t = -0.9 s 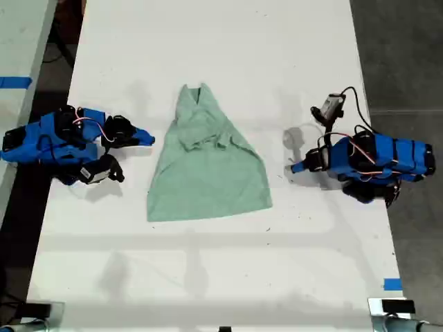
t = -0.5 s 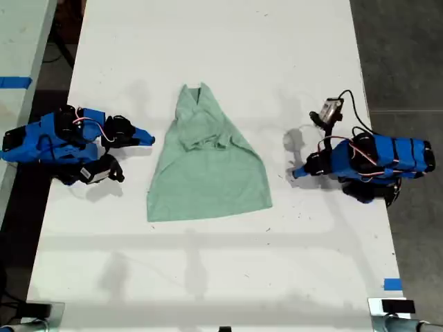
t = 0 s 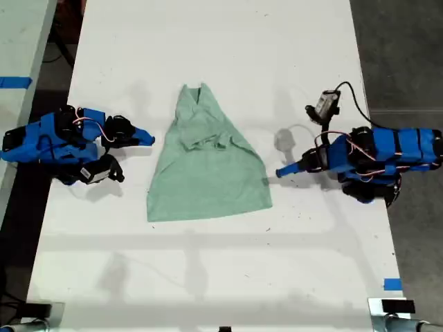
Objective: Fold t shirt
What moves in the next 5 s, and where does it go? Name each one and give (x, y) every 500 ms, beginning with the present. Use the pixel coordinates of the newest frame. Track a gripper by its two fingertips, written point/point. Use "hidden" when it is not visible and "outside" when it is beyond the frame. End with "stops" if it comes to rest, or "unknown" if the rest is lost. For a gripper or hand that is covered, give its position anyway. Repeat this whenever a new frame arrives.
green t-shirt: (206, 165) (206, 165) (211, 167) (208, 167) (200, 166) stops
robot's right gripper: (294, 171)/(282, 171) (276, 175)/(263, 174) (265, 177)/(264, 177) (254, 164)/(254, 164) (219, 181)/(217, 182) (228, 175)/(214, 181) (273, 160)/(261, 162) (295, 173)/(294, 173) stops

